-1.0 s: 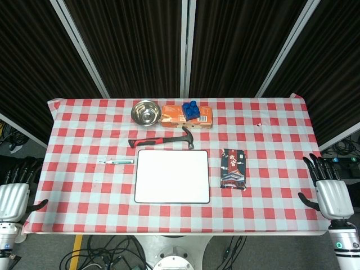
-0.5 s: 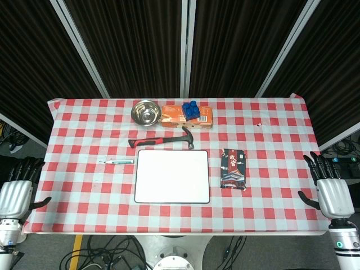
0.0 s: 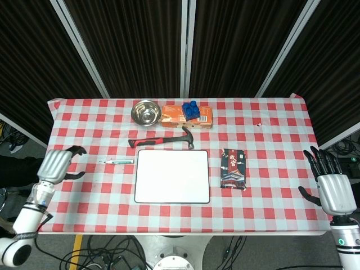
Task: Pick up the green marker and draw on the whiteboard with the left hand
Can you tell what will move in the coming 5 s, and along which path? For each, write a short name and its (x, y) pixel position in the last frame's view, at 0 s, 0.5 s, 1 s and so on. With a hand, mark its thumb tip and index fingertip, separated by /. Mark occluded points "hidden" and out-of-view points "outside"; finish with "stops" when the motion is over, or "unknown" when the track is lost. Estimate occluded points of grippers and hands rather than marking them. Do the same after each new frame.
green and white marker: (119, 162) (119, 162) (119, 162) (119, 162) (120, 163) (131, 164) (148, 171) (156, 175) (165, 175) (172, 171) (166, 174)
left robot hand: (84, 173)/(85, 153) (110, 164)/(112, 152) (119, 166)/(123, 154) (121, 167)/(124, 157) (121, 167)/(124, 158) (133, 167)/(133, 160) (151, 173)/(148, 168) (160, 177)/(157, 172) (168, 178)/(165, 172) (175, 174)/(173, 168) (168, 176)/(165, 171)
right robot hand: (299, 187)/(304, 151) (303, 189)/(309, 152) (305, 190)/(312, 153) (306, 190)/(313, 154) (306, 190)/(313, 154) (305, 190)/(312, 154) (303, 191)/(309, 154) (304, 191)/(310, 155) (306, 192)/(313, 155) stops

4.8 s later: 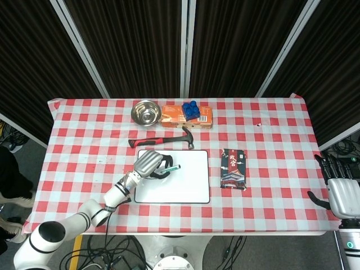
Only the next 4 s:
green and white marker: (166, 170) (164, 179) (164, 180) (166, 174) (165, 175) (172, 180) (157, 172) (128, 163) (113, 168)
left robot hand: (169, 173)/(166, 168) (167, 181)/(164, 176) (167, 182)/(163, 176) (169, 176)/(166, 170) (168, 177)/(165, 172) (174, 182)/(171, 177) (160, 174)/(157, 169) (131, 166)/(128, 160) (116, 170)/(115, 163)

